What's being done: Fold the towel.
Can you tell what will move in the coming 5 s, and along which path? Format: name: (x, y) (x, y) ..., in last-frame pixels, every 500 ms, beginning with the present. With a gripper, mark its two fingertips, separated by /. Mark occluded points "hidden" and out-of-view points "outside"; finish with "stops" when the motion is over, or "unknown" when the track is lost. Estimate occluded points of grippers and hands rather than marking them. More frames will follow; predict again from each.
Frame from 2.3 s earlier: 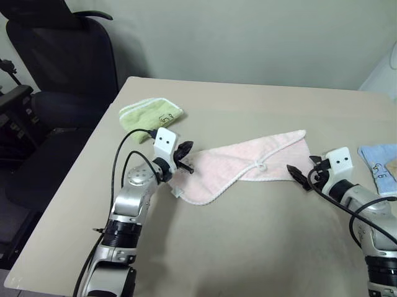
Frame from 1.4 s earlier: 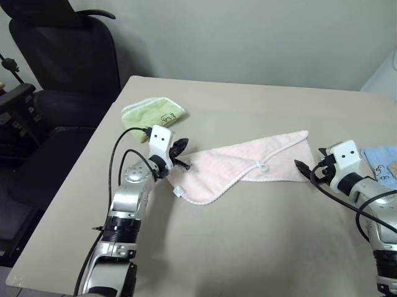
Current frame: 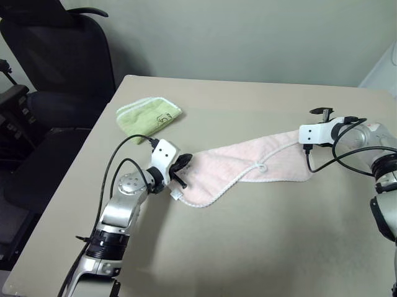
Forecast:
pink towel: (241, 165) (241, 165) (241, 165) (241, 165) (241, 165) (241, 165) (241, 165) (243, 155) (257, 109) (268, 74) (247, 157)
left gripper: (189, 154)/(193, 155) (189, 154)/(192, 155) (188, 154)/(191, 155) (183, 152)/(187, 158) (187, 162)/(188, 178) (204, 189)/(197, 218) (203, 196)/(200, 210) (202, 178)/(203, 182) (193, 93)/(196, 96) (187, 27)/(190, 28) (182, 139)/(184, 142)
right gripper: (308, 142)/(309, 112) (303, 145)/(303, 116) (298, 140)/(299, 123) (295, 134)/(296, 127) (291, 132)/(292, 129) (286, 133)/(287, 130) (286, 134)/(287, 131) (296, 126)/(297, 123) (341, 90)/(342, 88) (377, 61)/(378, 59) (356, 159)/(357, 157)

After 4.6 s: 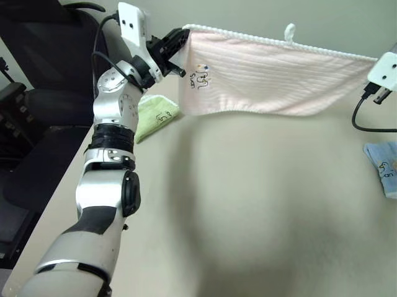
pink towel: (268, 74) (247, 157) (245, 158) (244, 159) (243, 158) (239, 156) (247, 145) (254, 135) (259, 127) (253, 146) (247, 164)
left gripper: (187, 28)/(190, 30) (182, 141)/(184, 144) (182, 146)/(185, 148) (187, 145)/(190, 148) (187, 145)/(190, 147) (187, 145)/(189, 147) (179, 127)/(182, 129) (172, 109)/(174, 111) (166, 98)/(169, 100) (167, 127)/(169, 130) (168, 157)/(170, 160)
right gripper: (377, 61)/(378, 59) (353, 160)/(354, 158) (332, 169)/(334, 163) (298, 194)/(302, 170) (308, 196)/(311, 172) (302, 183)/(303, 181) (330, 162)/(331, 160) (357, 141)/(359, 139) (375, 129)/(377, 126) (354, 142)/(355, 140) (332, 156)/(334, 153)

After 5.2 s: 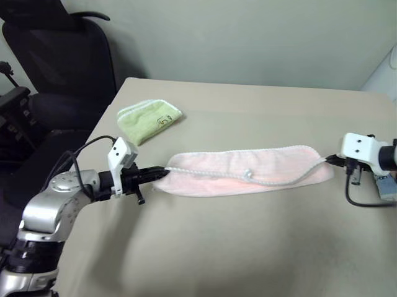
pink towel: (244, 171) (242, 166) (241, 162) (239, 162) (239, 162) (238, 161) (237, 161) (246, 161) (252, 162) (235, 165) (235, 165)
left gripper: (168, 169)/(170, 171) (162, 154)/(170, 161) (156, 152)/(171, 166) (140, 141)/(161, 152) (169, 145)/(185, 163) (177, 154)/(192, 173) (179, 161)/(193, 181) (180, 166)/(193, 186) (182, 168)/(194, 188) (183, 169)/(196, 190) (182, 172)/(195, 192)
right gripper: (324, 161)/(325, 158) (310, 150)/(315, 143) (302, 152)/(310, 139) (318, 139)/(342, 129) (310, 152)/(315, 158) (303, 155)/(315, 170) (299, 153)/(305, 162) (309, 153)/(311, 156) (307, 158)/(308, 159) (266, 174)/(269, 167) (262, 180)/(271, 158)

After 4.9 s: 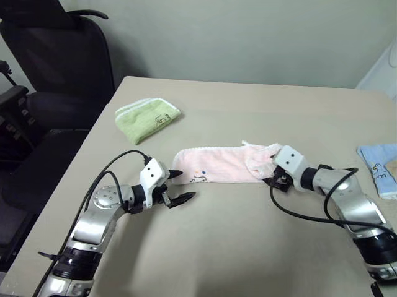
pink towel: (235, 165) (234, 165) (235, 165) (237, 168) (241, 170) (241, 171) (241, 167) (249, 166) (262, 166) (267, 166) (267, 166)
left gripper: (184, 173)/(196, 193) (177, 171)/(191, 189) (175, 183)/(184, 187) (195, 181)/(198, 182) (207, 165)/(198, 178) (203, 166)/(202, 169) (204, 156)/(203, 159) (236, 154)/(238, 158) (271, 160)/(279, 169) (275, 159)/(292, 172) (276, 159)/(292, 172)
right gripper: (262, 179)/(270, 157) (262, 181)/(272, 165) (262, 166)/(263, 164) (257, 167)/(259, 165) (258, 166)/(259, 165) (261, 164)/(262, 162) (275, 151)/(276, 149) (291, 140)/(292, 138) (304, 136)/(306, 135) (310, 133)/(311, 131) (310, 133)/(311, 131)

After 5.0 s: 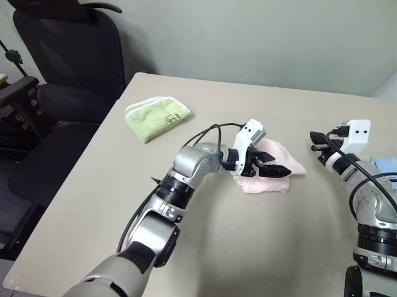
pink towel: (267, 166) (262, 166) (262, 167) (263, 167) (265, 166) (270, 168) (256, 158) (208, 127) (160, 96) (147, 112) (149, 111)
left gripper: (276, 159)/(292, 172) (233, 148)/(245, 155) (231, 156)/(241, 166) (230, 152)/(239, 158) (243, 161)/(243, 165) (262, 169)/(259, 172) (249, 163)/(249, 166) (203, 135)/(203, 137) (157, 106)/(157, 109) (139, 127)/(147, 130) (132, 130)/(151, 134)
right gripper: (310, 133)/(311, 131) (270, 163)/(272, 161) (270, 169)/(272, 168) (272, 168)/(274, 166) (282, 154)/(283, 152) (283, 149)/(285, 147) (287, 144)/(288, 142) (294, 134)/(296, 132) (302, 123)/(304, 122) (299, 127)/(301, 125) (290, 132)/(292, 130)

